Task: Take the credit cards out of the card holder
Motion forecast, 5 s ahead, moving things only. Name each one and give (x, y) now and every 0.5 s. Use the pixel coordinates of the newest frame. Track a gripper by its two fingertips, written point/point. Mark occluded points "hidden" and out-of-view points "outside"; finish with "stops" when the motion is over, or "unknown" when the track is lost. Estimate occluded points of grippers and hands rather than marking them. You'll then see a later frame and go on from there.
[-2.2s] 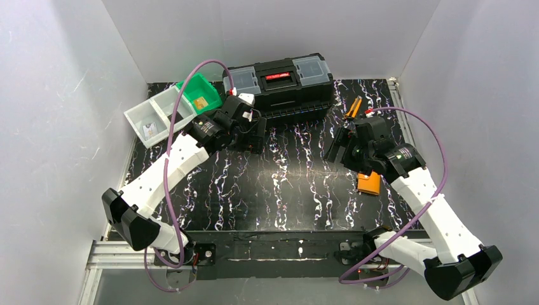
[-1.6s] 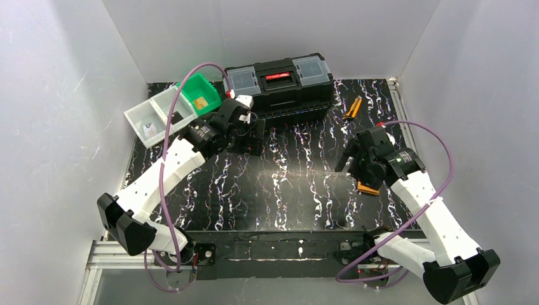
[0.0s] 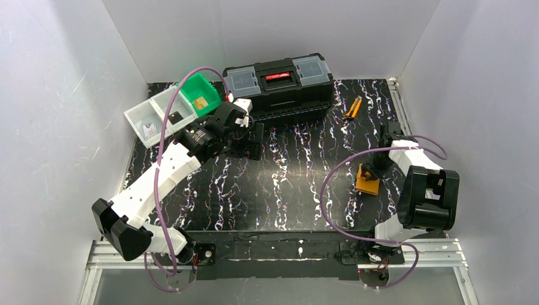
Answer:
orange card holder: (368, 180) (363, 179) (358, 177) (349, 171) (338, 166) (332, 165) (327, 167) (303, 181) (289, 192) stops
robot's left gripper: (235, 149)/(261, 153) (236, 152)/(261, 156) (236, 160)/(261, 163) (238, 160)/(262, 163) (237, 161)/(262, 165) (239, 169)/(263, 172) (244, 169)/(268, 171) (239, 170)/(263, 173) (242, 179)/(262, 181) (273, 189)/(283, 192) (278, 188)/(287, 190)
robot's right gripper: (363, 175)/(366, 179) (333, 182)/(333, 182) (334, 167)/(347, 182) (359, 166)/(371, 186) (354, 168)/(359, 174) (320, 170)/(332, 180) (347, 146)/(358, 157) (315, 157)/(324, 162) (298, 165)/(309, 170) (308, 188)/(318, 194) (308, 192)/(316, 198)

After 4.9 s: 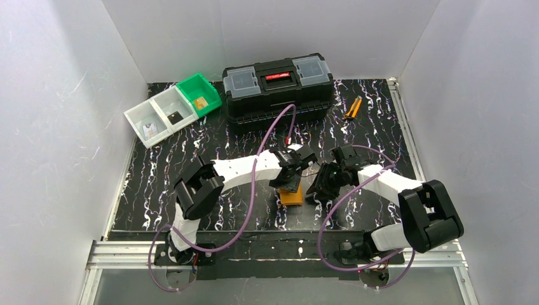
orange card holder: (291, 192) (291, 192) (289, 192) (287, 191) (284, 190) (282, 192) (280, 193) (275, 191) (275, 193) (281, 195) (283, 194)
robot's left gripper: (279, 187)/(289, 190) (281, 188)/(289, 190) (284, 187)/(285, 188) (278, 186)/(279, 186) (276, 180)/(276, 180) (278, 177)/(279, 177) (274, 177)/(274, 177) (244, 188)/(244, 188) (250, 192)/(250, 192) (253, 193)/(254, 193) (251, 188)/(257, 188)
robot's right gripper: (307, 192)/(314, 197) (301, 196)/(308, 200) (294, 194)/(303, 199) (291, 193)/(298, 197) (291, 188)/(304, 196) (296, 182)/(311, 189) (292, 183)/(304, 188) (286, 190)/(295, 193) (286, 188)/(295, 191) (285, 186)/(287, 187) (274, 185)/(281, 187)

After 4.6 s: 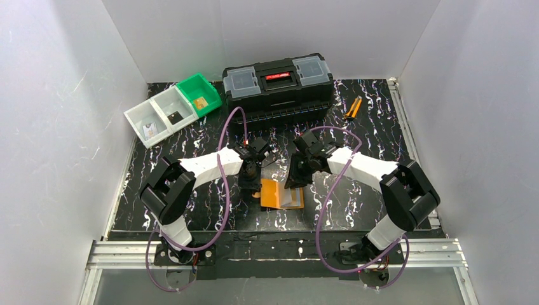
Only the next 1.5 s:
robot's left gripper: (253, 193)/(254, 193) (252, 188)/(257, 189) (245, 185)/(252, 185) (247, 186)/(254, 186)
robot's right gripper: (285, 186)/(288, 187) (277, 185)/(283, 186) (261, 190)/(277, 195) (258, 189)/(275, 194)

